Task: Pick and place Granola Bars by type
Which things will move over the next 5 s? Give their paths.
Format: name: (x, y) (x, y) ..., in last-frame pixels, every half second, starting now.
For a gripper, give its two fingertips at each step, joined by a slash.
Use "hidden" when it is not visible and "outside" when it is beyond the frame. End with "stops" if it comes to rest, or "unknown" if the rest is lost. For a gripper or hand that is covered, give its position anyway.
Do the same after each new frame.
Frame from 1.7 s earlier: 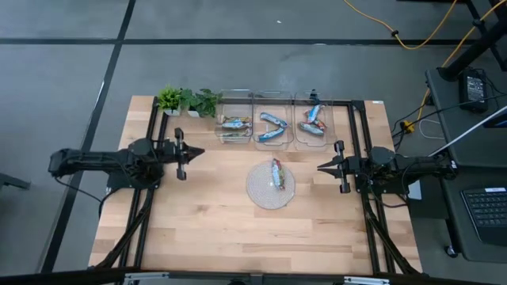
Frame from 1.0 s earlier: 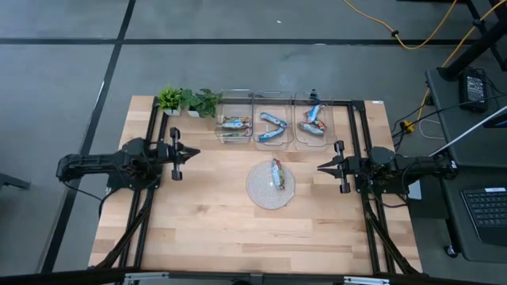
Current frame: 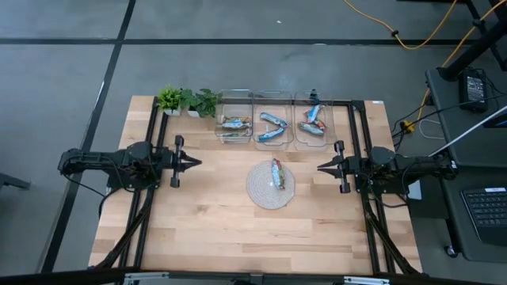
robot's right gripper: (318, 169)/(317, 167) (318, 169)/(317, 167) (318, 169)/(317, 167) (320, 166)/(320, 165) (321, 164)/(321, 162) (318, 165)/(317, 159) (298, 177)/(297, 169) (288, 191)/(287, 184) (285, 195)/(285, 181) (281, 192)/(282, 178) (280, 188)/(282, 179)

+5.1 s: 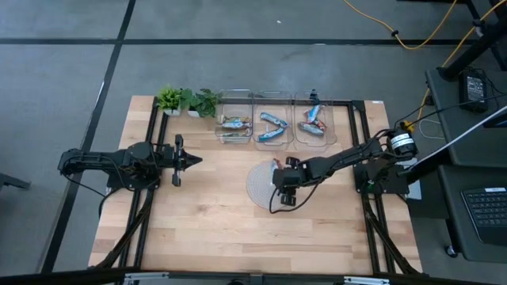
blue and red wrapped granola bar: (278, 174) (281, 174) hidden hidden hidden (314, 118) hidden hidden hidden hidden hidden
robot's right gripper: (280, 188)/(281, 180) (283, 188)/(283, 186) (276, 186)/(276, 186) (283, 181)/(283, 181) (313, 138)/(313, 138) (317, 123)/(317, 123) (315, 118)/(315, 118) (314, 127)/(314, 127) stops

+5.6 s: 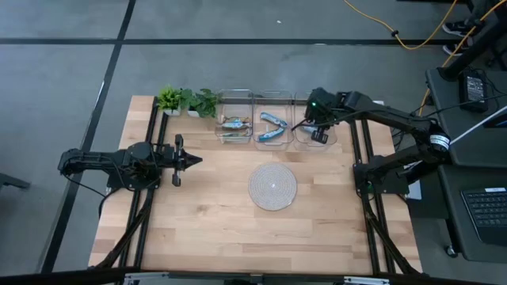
robot's right gripper: (317, 122)/(318, 122) (313, 129)/(313, 129) (315, 127)/(318, 120) (300, 129)/(301, 121) (306, 161)/(306, 161) (326, 173)/(326, 173) (323, 170)/(323, 170) (319, 168)/(319, 167) (318, 161)/(318, 161) stops

